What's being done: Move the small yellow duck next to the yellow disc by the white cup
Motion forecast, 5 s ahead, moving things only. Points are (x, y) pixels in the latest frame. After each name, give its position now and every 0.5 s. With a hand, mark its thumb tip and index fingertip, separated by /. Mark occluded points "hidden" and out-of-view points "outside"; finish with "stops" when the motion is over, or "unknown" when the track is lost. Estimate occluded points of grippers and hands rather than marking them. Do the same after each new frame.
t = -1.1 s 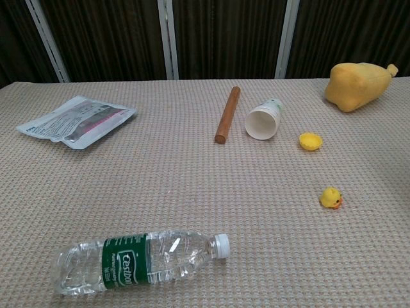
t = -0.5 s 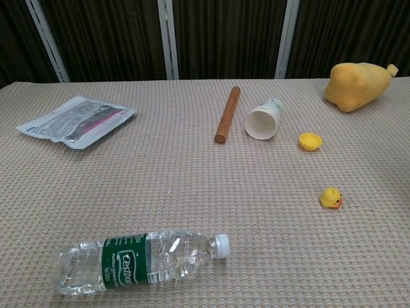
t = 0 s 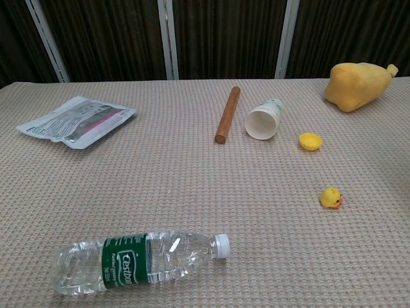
small yellow duck: (331, 198) (331, 198) (331, 198) (331, 198) (331, 198) (331, 197) (330, 195) (323, 186) (309, 159) (301, 148) (303, 139)
grey robot hand: outside outside (401, 160)/(381, 93) (345, 197)/(330, 146) (327, 211)/(316, 170) (325, 212)/(320, 180) (327, 206)/(326, 183) (321, 197)/(320, 174) (307, 169)/(307, 148) (300, 158)/(299, 138) (302, 148)/(300, 129)

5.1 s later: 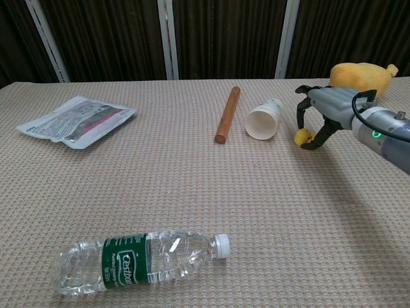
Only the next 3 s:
grey robot hand: (302, 146)/(300, 128) (304, 144)/(302, 126) (305, 145)/(301, 127) (310, 140)/(304, 119) (321, 137)/(311, 110) (342, 134)/(326, 87) (372, 126)/(350, 57)

